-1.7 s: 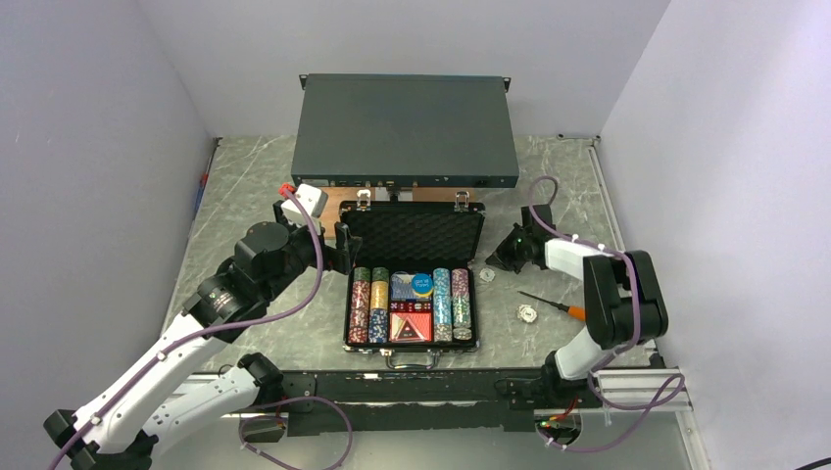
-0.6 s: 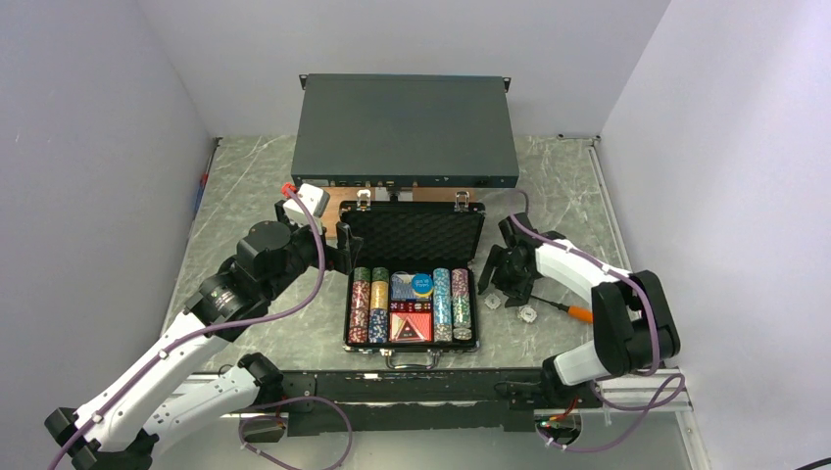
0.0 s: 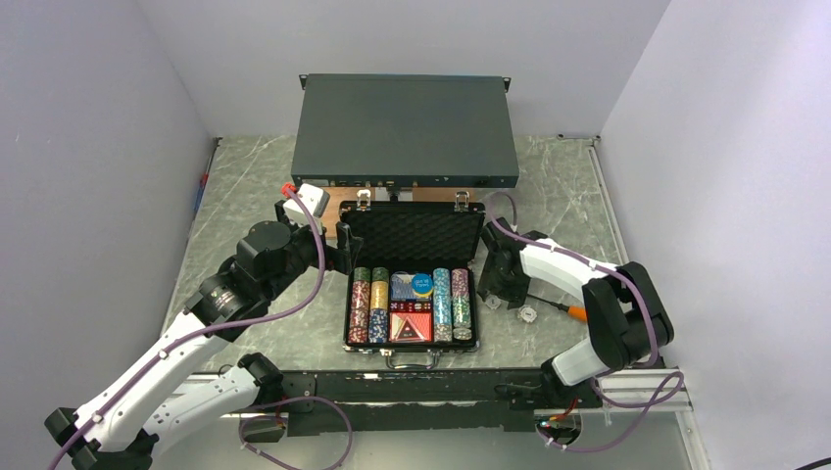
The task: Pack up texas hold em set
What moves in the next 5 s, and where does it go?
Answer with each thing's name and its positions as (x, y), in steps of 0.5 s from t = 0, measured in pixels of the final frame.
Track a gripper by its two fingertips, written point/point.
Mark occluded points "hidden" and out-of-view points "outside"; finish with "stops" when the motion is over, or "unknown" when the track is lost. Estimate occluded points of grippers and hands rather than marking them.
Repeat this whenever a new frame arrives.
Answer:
white poker chip: (492, 301) (492, 301) (492, 301) (493, 299) (493, 299) (494, 299) (493, 311) (488, 341) (484, 362) stops
robot's right gripper: (485, 298)/(508, 306) (484, 298)/(503, 304) (487, 298)/(501, 303) (505, 291)/(513, 294) (487, 290)/(507, 297) (485, 294)/(503, 300) (489, 295)/(503, 299) (500, 294)/(506, 296) (508, 289)/(538, 309) (512, 301)/(541, 322) (517, 306)/(534, 317)

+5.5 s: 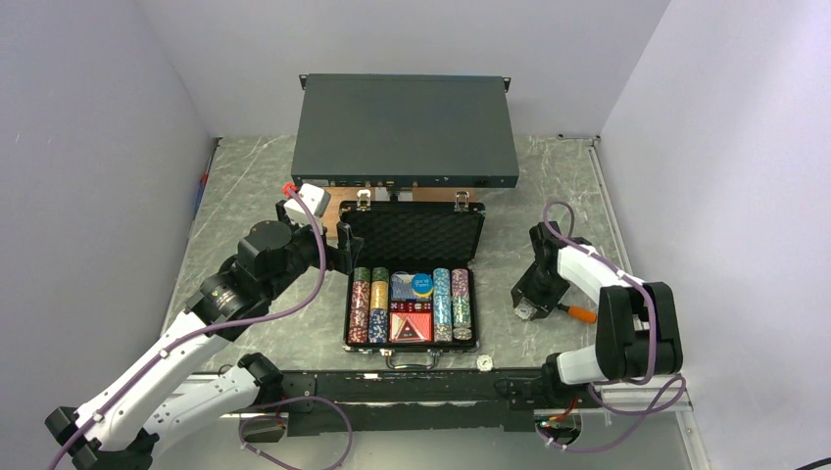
white poker chip: (525, 310) (523, 308) (521, 299) (506, 291) (496, 288) (488, 286) (484, 286) (481, 287) (479, 288) hidden hidden
robot's left gripper: (323, 224)/(361, 239) (324, 224)/(362, 239) (346, 236)/(379, 248) (416, 287)/(438, 296) (459, 288)/(478, 296) (471, 289)/(487, 295) (477, 291)/(490, 296) (477, 289)/(486, 291) (477, 292)/(477, 292) (453, 312)/(453, 312) (462, 330)/(462, 330)
robot's right gripper: (517, 306)/(532, 318) (519, 307)/(531, 316) (517, 298)/(530, 306) (499, 287)/(512, 296) (483, 284)/(497, 292) (480, 286)/(494, 294) (474, 285)/(488, 293) (471, 286)/(485, 295) (469, 285)/(486, 296) (504, 270)/(541, 285) (515, 271)/(552, 286)

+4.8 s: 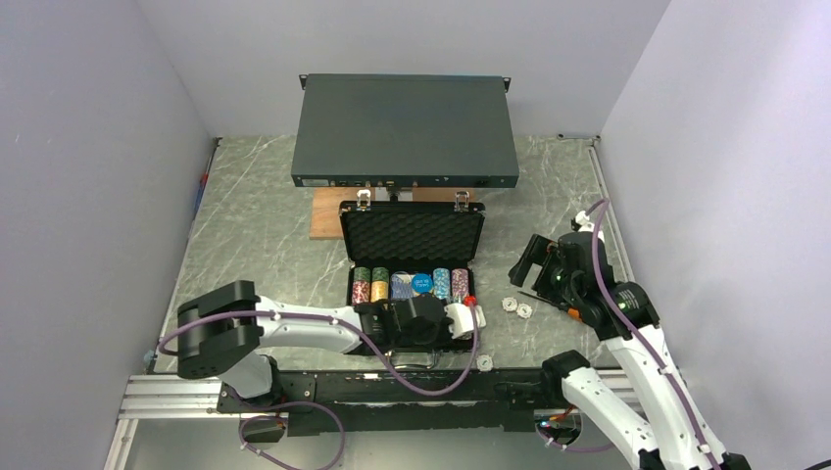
robot's left gripper: (456, 328)/(456, 328) (462, 326)/(463, 331) (454, 306)/(463, 332) (425, 298)/(439, 327) (415, 297)/(431, 327) (413, 298)/(429, 329) (400, 290)/(422, 315) (396, 287)/(420, 305) stops
robot's right gripper: (512, 272)/(549, 287) (513, 273)/(550, 289) (495, 311)/(532, 322) (477, 367)/(508, 364) (474, 362)/(496, 360) (479, 362)/(495, 361) (487, 352)/(497, 352) (480, 354)/(506, 354) (467, 363)/(493, 359) (472, 360)/(486, 359) (477, 353)/(499, 353)

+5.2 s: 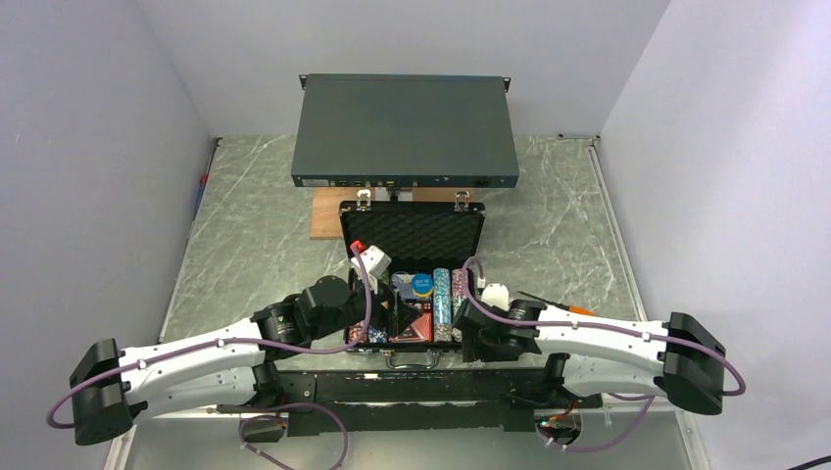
white poker chip: hidden hidden (483, 353) hidden hidden (523, 330) stops
robot's right gripper: (468, 355)/(495, 354) (477, 361)/(499, 364) (504, 322)/(516, 328) (482, 350)/(482, 350) (478, 356)/(478, 356) (499, 316)/(511, 324) (465, 318)/(473, 320) (457, 336)/(460, 336) (457, 334)/(460, 334) (464, 323)/(467, 323) (456, 345)/(469, 344)

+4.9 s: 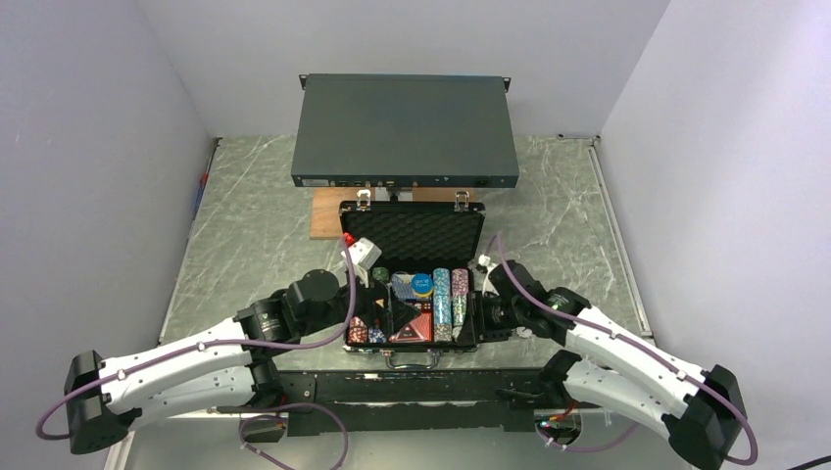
robot's right gripper: (458, 341)/(471, 340) (452, 343)/(466, 342) (453, 329)/(469, 328) (451, 339)/(467, 336) (447, 348)/(463, 345) (447, 338)/(465, 335) (451, 319)/(472, 316) (463, 345)/(463, 345) (465, 343)/(466, 343) (468, 332)/(468, 331) (466, 324)/(466, 324)

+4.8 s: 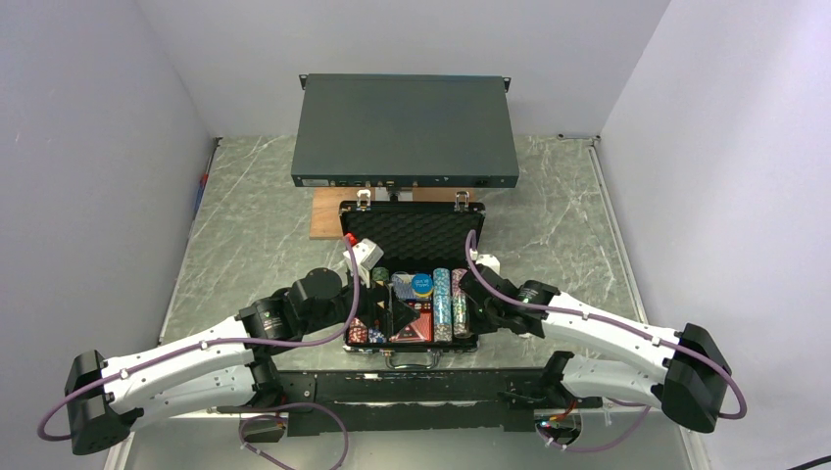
robot's right gripper: (467, 325)/(467, 325) (464, 313)/(476, 313) (509, 300)/(537, 318) (496, 297)/(520, 314) (493, 292)/(513, 312) (499, 293)/(515, 310) (500, 295)/(516, 308) stops

